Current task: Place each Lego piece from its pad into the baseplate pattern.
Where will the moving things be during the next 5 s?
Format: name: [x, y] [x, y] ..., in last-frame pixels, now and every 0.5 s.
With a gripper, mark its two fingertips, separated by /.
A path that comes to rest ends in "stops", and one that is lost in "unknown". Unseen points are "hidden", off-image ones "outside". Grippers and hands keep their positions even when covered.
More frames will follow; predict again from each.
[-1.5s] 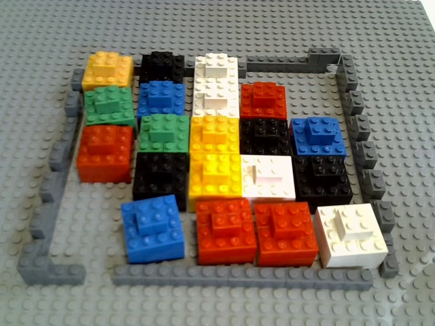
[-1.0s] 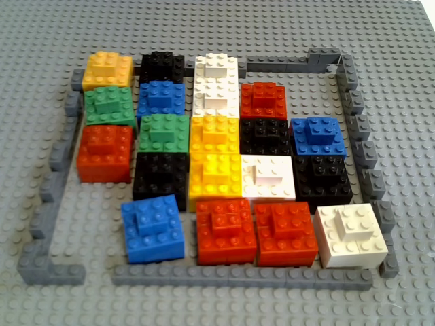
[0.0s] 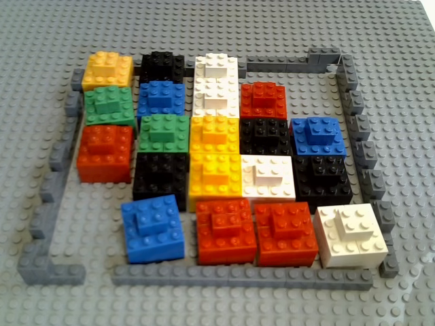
blue Lego block: hidden hidden hidden hidden hidden hidden hidden [429, 133] [395, 89] [336, 62] [275, 60]
right gripper: outside outside outside outside outside outside outside outside [387, 77]/[421, 66] [321, 49]/[354, 47] [262, 47]/[293, 49]

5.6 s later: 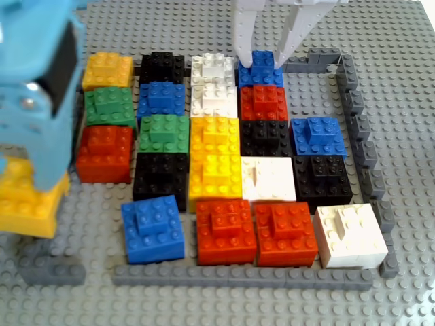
yellow Lego block: [29, 198] [53, 206] [71, 212] [83, 217] [85, 223] [84, 229] stops
left gripper: [1, 171]/[45, 190] [30, 185]/[73, 198] [51, 194]/[95, 204] [64, 200]/[107, 210] [69, 203]/[117, 214] [65, 203]/[119, 215] [38, 187]/[79, 197] [18, 166]/[43, 173] outside outside outside
right gripper: [247, 67]/[277, 68] [238, 67]/[280, 67] [281, 57]/[308, 59] [342, 110]/[357, 108] outside outside outside outside outside outside outside

